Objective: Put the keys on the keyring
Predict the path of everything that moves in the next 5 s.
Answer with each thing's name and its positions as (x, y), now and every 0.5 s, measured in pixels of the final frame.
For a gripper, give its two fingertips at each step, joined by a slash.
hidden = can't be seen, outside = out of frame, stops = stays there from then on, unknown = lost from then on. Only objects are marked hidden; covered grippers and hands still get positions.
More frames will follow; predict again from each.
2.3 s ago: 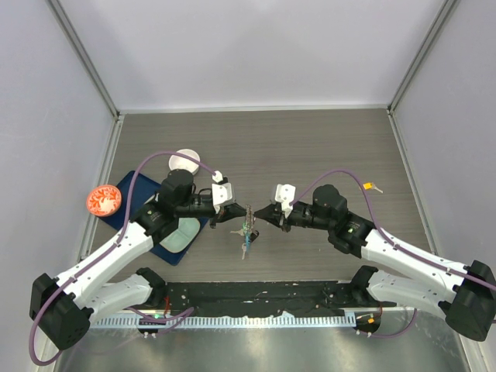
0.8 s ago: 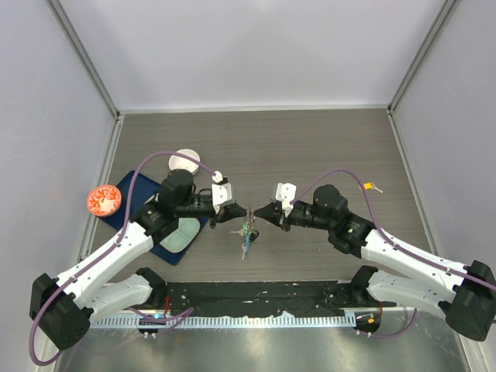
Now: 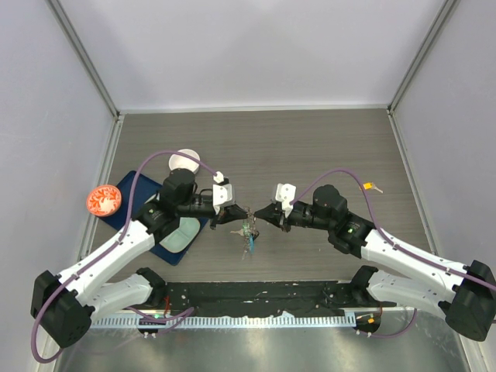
robot's right gripper: (254, 214)/(254, 214) (254, 218)/(254, 217) (255, 219)/(255, 219) (253, 220)/(254, 215) (259, 218)/(262, 207) (259, 219)/(262, 211) (259, 214)/(262, 209) (260, 213)/(260, 213) (260, 216)/(262, 212) (260, 219)/(261, 216) (260, 218)/(260, 218)

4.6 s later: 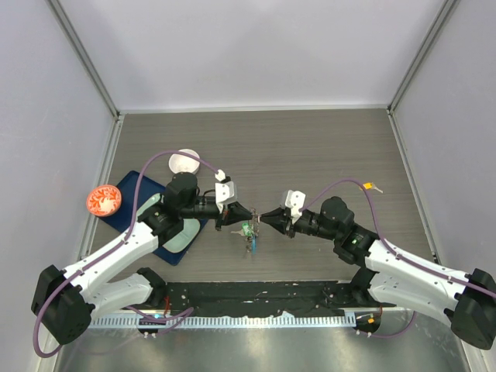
robot's left gripper: (252, 216)/(253, 216) (253, 217)/(253, 217) (252, 217)/(253, 217) (251, 219)/(251, 219) (251, 219)/(251, 219) (251, 217)/(251, 217) (251, 215)/(251, 216) (254, 210)/(254, 210) (254, 192)/(258, 201) (248, 182)/(252, 194) (253, 207)/(252, 216)
robot's right gripper: (260, 219)/(261, 216) (260, 218)/(260, 218) (260, 217)/(260, 217) (258, 217)/(258, 216) (259, 219)/(260, 214) (257, 224)/(260, 211) (257, 221)/(258, 217) (257, 217)/(257, 217) (260, 211)/(261, 210) stops

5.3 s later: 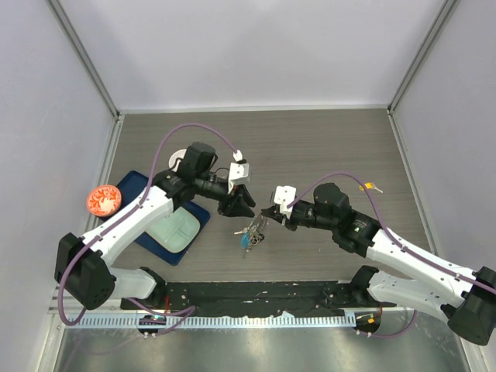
robot's left gripper: (255, 206)/(255, 215) (258, 207)/(257, 214) (258, 213)/(258, 214) (257, 212)/(257, 212) (258, 205)/(258, 206) (258, 204)/(258, 204) (259, 201)/(259, 202) (253, 197)/(255, 205) (254, 193)/(257, 208) (255, 210)/(255, 218) (257, 213)/(257, 222)

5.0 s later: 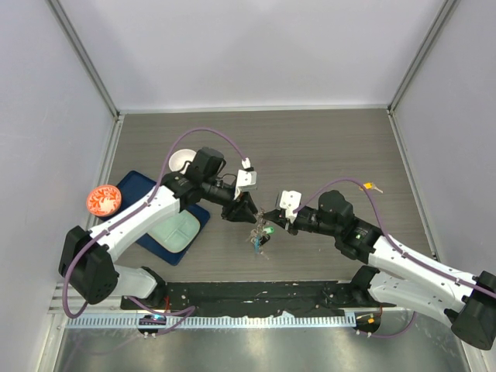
large metal keyring with blue handle and tagged keys: (260, 231) (258, 232) (254, 230) (255, 226) (255, 215) (256, 166) (272, 132) (284, 164) stops
robot's left gripper: (257, 214)/(257, 221) (257, 216)/(257, 217) (251, 212)/(251, 213) (252, 205)/(253, 206) (225, 167)/(241, 187) (169, 164)/(200, 172) (154, 172)/(187, 178) (154, 182)/(185, 186) (154, 189)/(184, 193) (133, 191)/(164, 190) (121, 195)/(151, 189)
robot's right gripper: (263, 216)/(263, 215) (263, 216)/(263, 215) (261, 214)/(261, 213) (259, 212)/(259, 212) (260, 199)/(260, 199) (265, 130)/(266, 130) (280, 132)/(280, 132) (290, 192)/(292, 191) (297, 182)/(320, 184) (347, 177)/(373, 185) (380, 182)/(409, 192)

